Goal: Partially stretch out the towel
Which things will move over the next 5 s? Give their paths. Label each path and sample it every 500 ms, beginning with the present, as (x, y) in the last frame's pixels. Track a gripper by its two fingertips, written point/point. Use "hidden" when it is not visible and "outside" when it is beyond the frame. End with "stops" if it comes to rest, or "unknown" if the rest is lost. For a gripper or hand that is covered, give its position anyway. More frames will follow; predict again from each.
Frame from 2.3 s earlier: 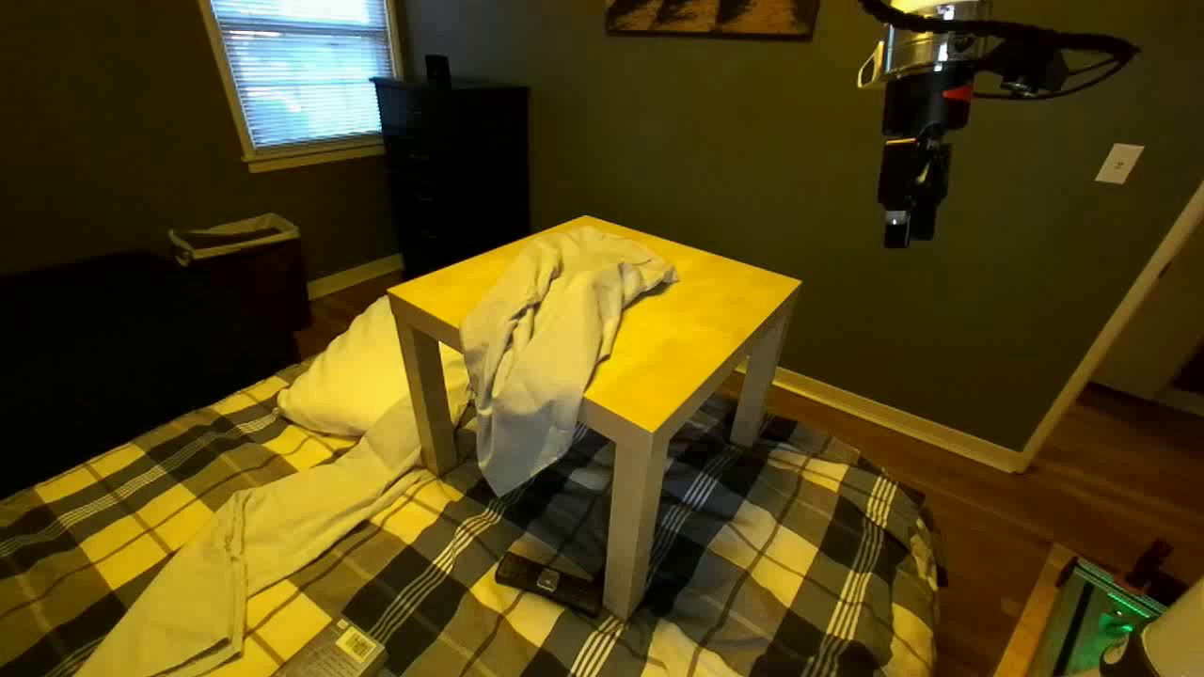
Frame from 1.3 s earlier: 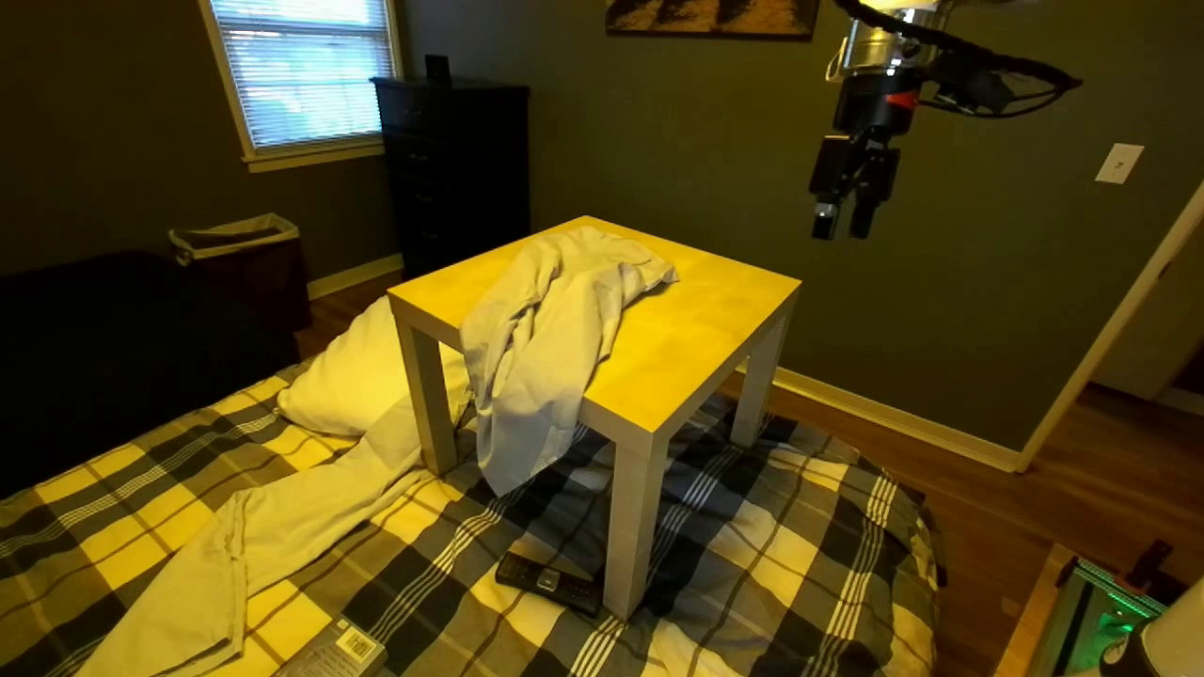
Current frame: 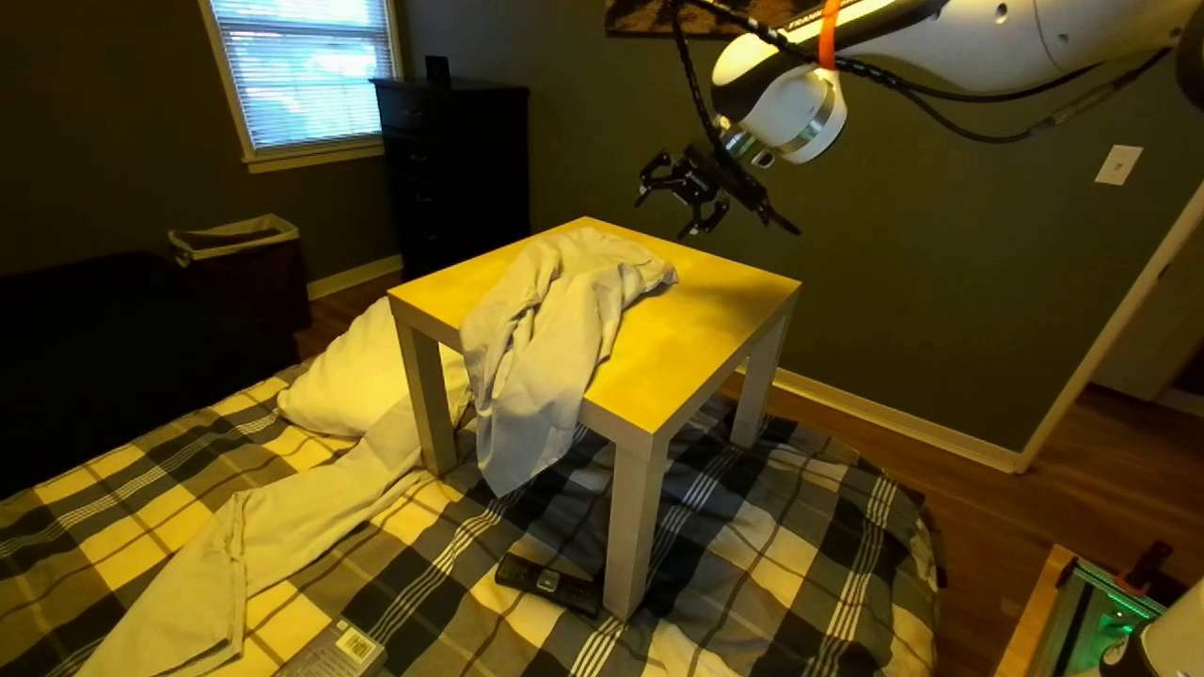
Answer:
gripper: (677, 238)/(638, 208) (660, 251)/(624, 221) (660, 249)/(624, 219) (655, 255)/(620, 226) (645, 262)/(613, 232) (650, 262)/(620, 233) (642, 259)/(618, 234) (635, 253)/(618, 235) (627, 245)/(623, 240) (619, 225)/(619, 225) (594, 187)/(594, 187)

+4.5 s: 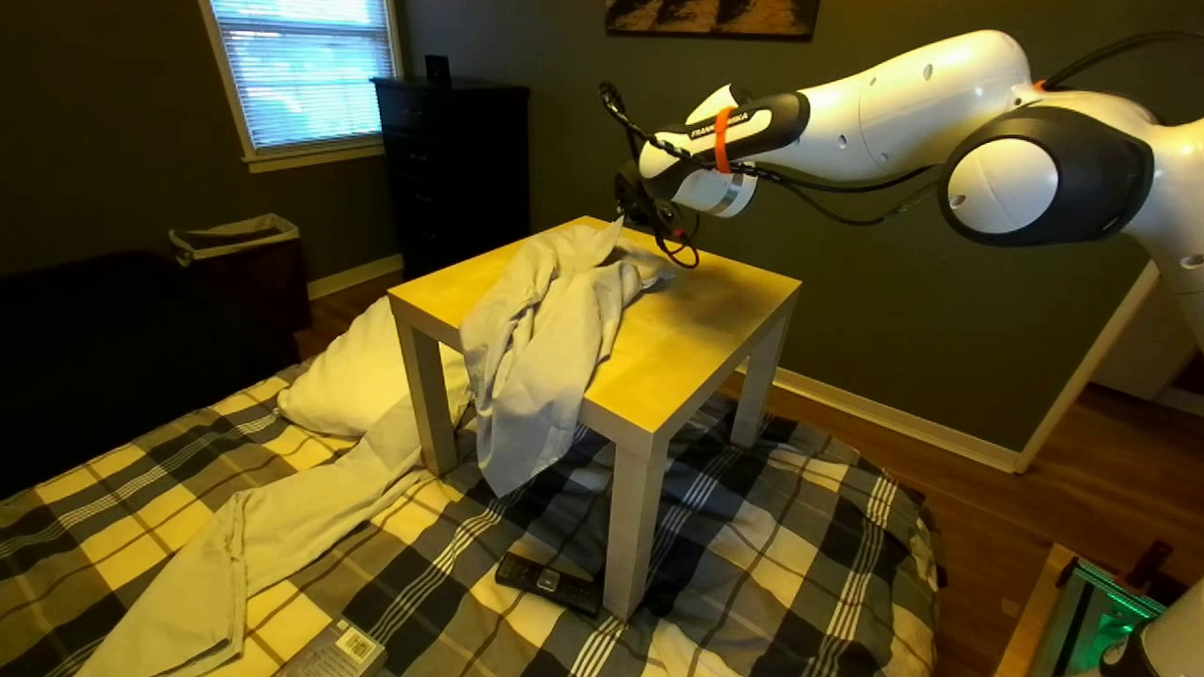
gripper: (618, 223)/(617, 222) (592, 185)/(591, 185) (561, 161)/(561, 160) (549, 162)/(549, 161) (526, 173)/(526, 172) (484, 193)/(484, 193) (508, 208)/(495, 184) (591, 209)/(558, 178) (645, 220)/(604, 204) (686, 245)/(641, 243) (691, 264)/(648, 262)

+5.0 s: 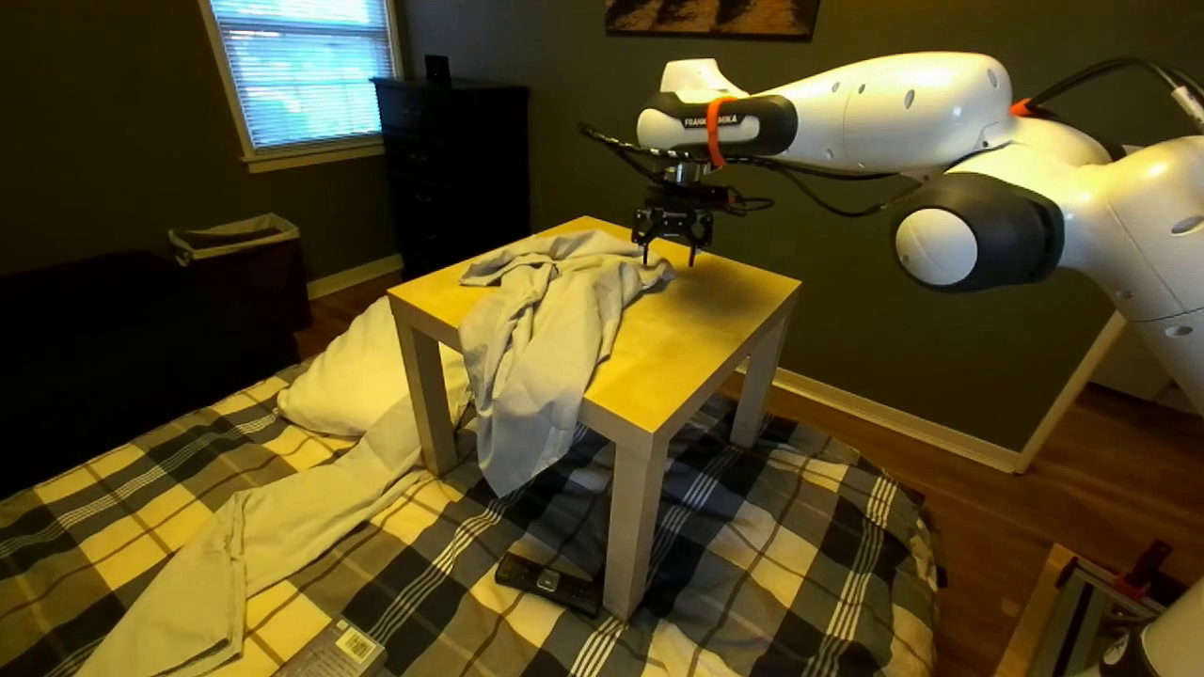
light grey towel: (549, 333) (549, 333) (549, 333) (569, 335) (588, 337) (606, 338) stops
gripper: (691, 264)/(648, 262) (673, 272)/(656, 270) (666, 266)/(666, 266) (715, 265)/(714, 265) (762, 271)/(761, 271) (794, 277)/(794, 277) (794, 270)/(772, 275) (751, 241)/(703, 241) (658, 255)/(614, 237) (637, 266)/(599, 244) (628, 262)/(593, 237)

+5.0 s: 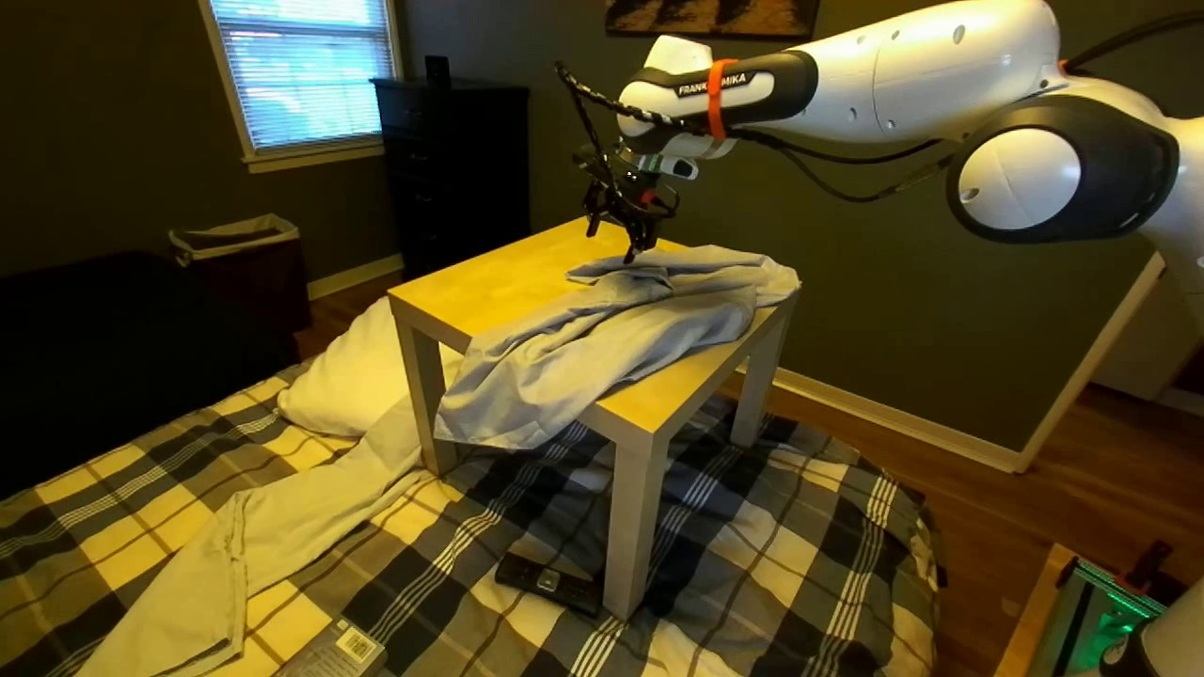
gripper: (628, 262)/(593, 237) (602, 274)/(581, 252) (588, 274)/(584, 268) (593, 242)/(593, 242) (614, 212)/(614, 212) (647, 204)/(647, 203) (683, 197)/(683, 196) (643, 210)/(646, 187) (606, 213)/(600, 174) (620, 205)/(597, 171) (638, 202)/(602, 176)

